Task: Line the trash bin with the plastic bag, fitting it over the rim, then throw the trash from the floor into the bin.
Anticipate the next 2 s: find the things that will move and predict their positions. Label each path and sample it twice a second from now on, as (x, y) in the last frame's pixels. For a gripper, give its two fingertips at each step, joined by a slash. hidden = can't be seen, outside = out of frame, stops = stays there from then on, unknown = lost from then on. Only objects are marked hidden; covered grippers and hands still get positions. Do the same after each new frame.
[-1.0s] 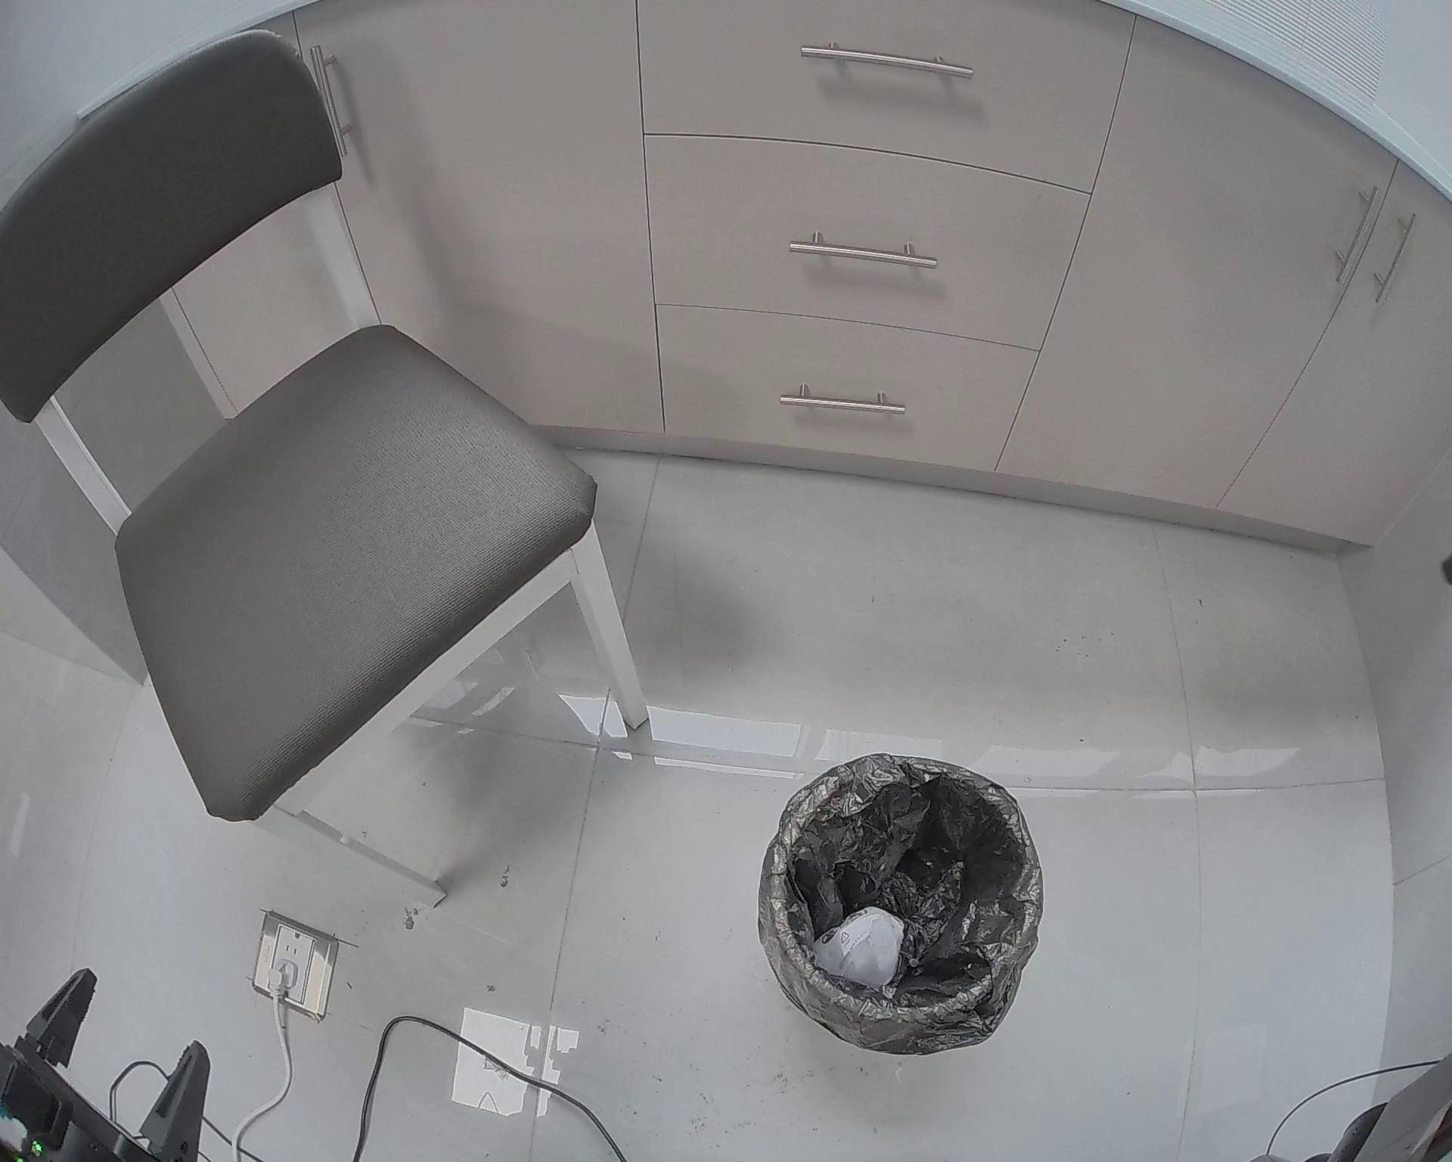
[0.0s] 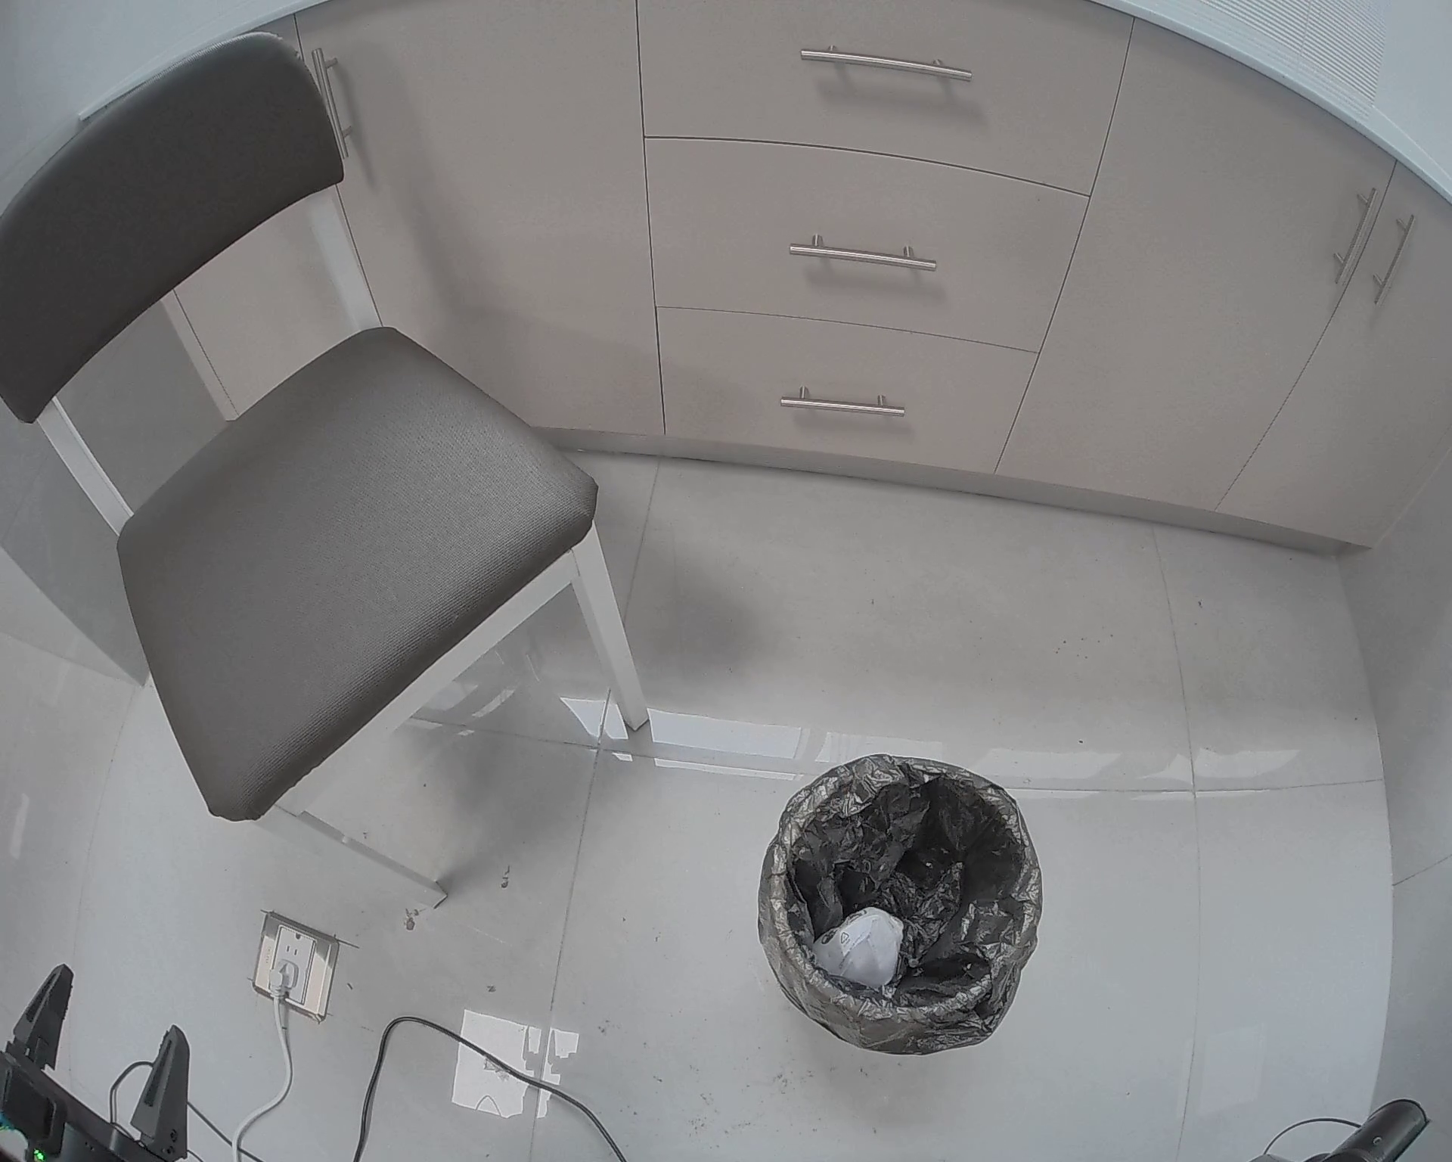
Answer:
robot's right gripper: outside outside outside (1405, 954)/(1409, 952) unknown

